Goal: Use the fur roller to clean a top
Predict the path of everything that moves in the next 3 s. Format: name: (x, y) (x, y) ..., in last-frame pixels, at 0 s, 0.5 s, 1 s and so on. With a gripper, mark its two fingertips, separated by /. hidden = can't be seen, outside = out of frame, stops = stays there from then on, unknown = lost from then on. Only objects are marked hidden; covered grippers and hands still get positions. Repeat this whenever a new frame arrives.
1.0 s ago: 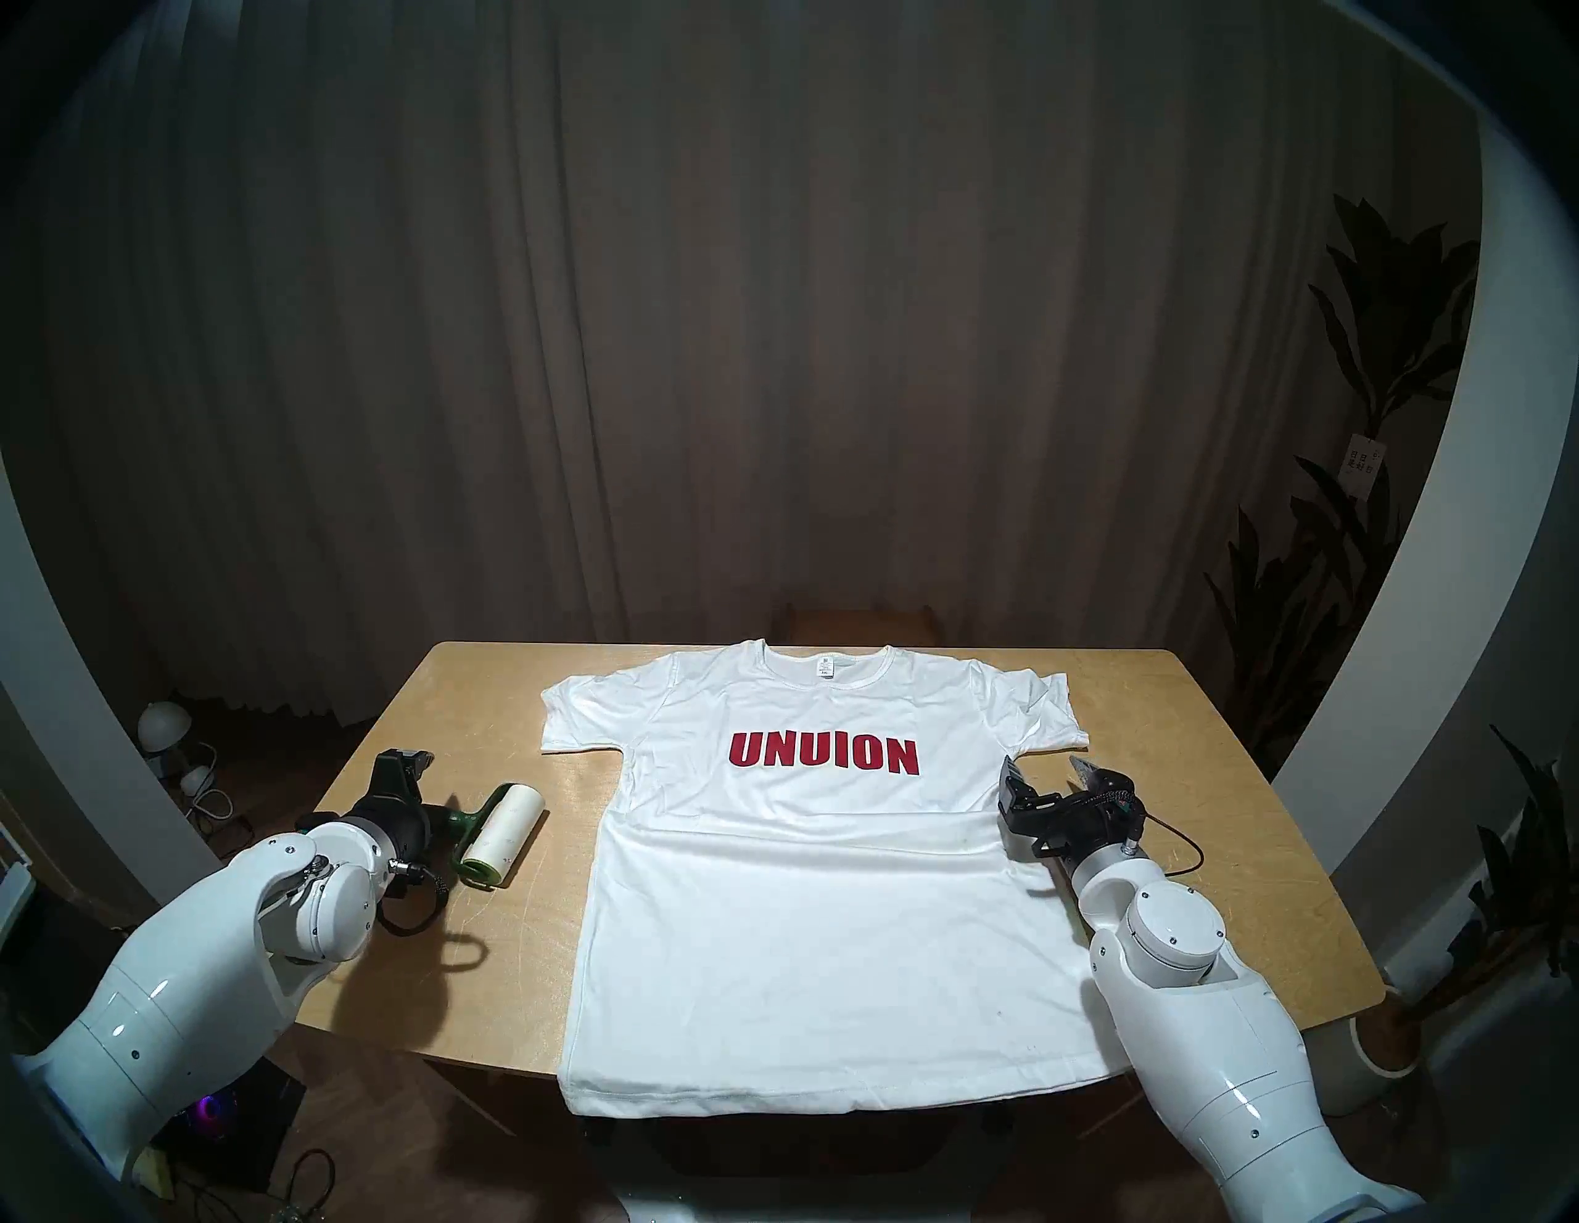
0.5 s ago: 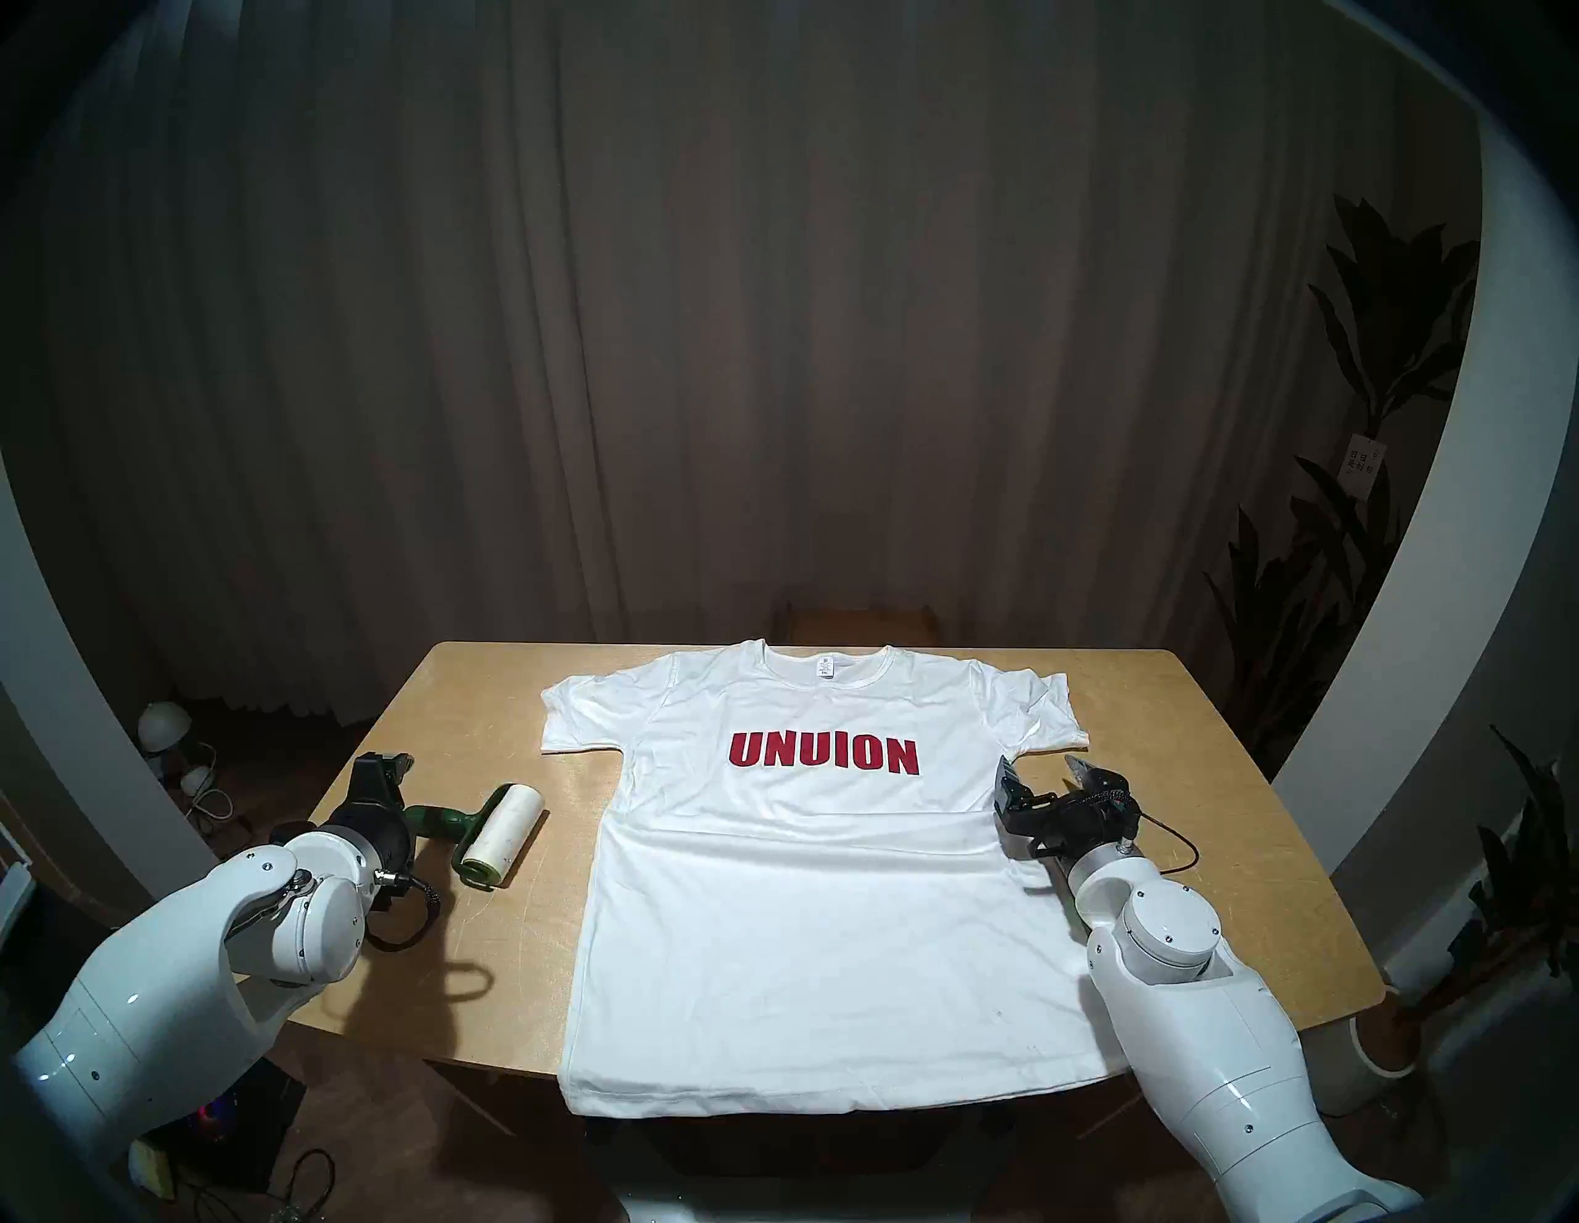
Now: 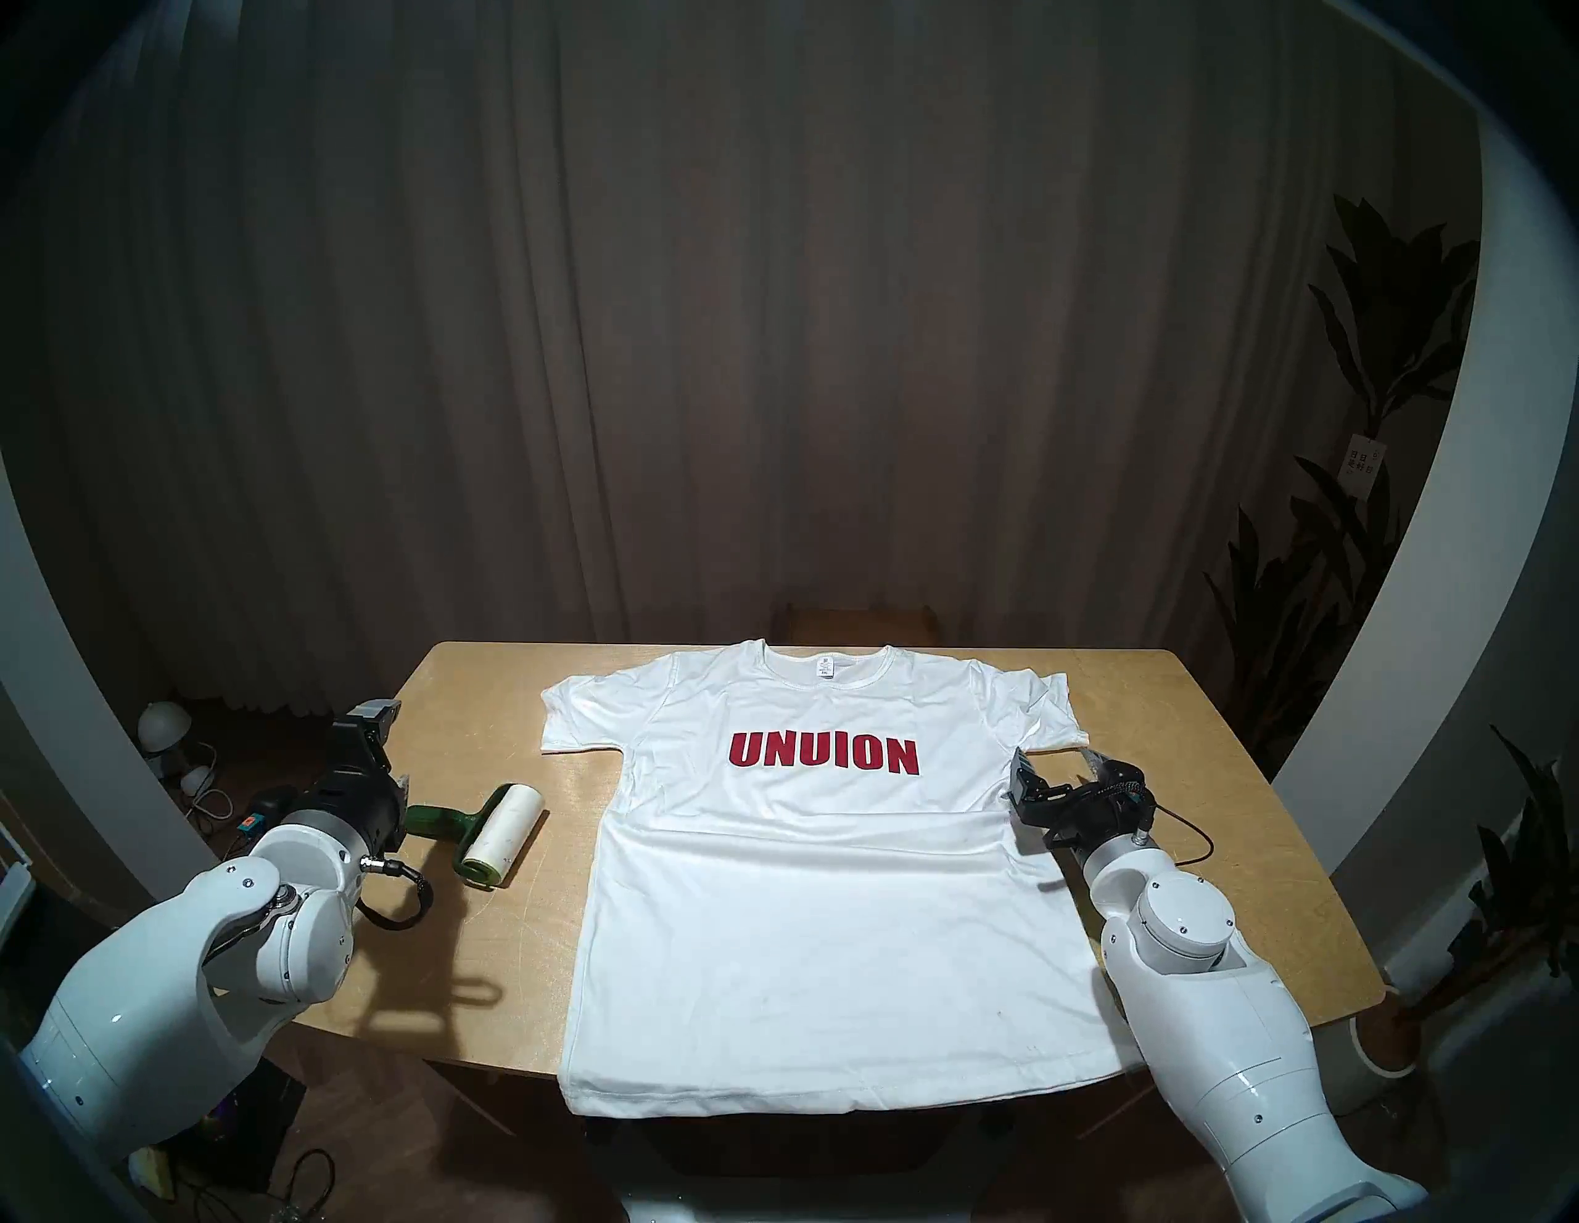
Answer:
robot's left gripper: (410, 772)/(404, 706) (464, 734)/(460, 672) (473, 717)/(499, 672) (481, 705)/(526, 681) (490, 695)/(546, 686) (487, 657)/(549, 651) (476, 652)/(539, 642)
robot's right gripper: (1077, 747)/(1017, 748) (1086, 679)/(1026, 673) (1053, 654)/(992, 650) (1044, 647)/(981, 645) (1046, 642)/(982, 642) (1044, 639)/(981, 640) (1033, 646)/(976, 646)

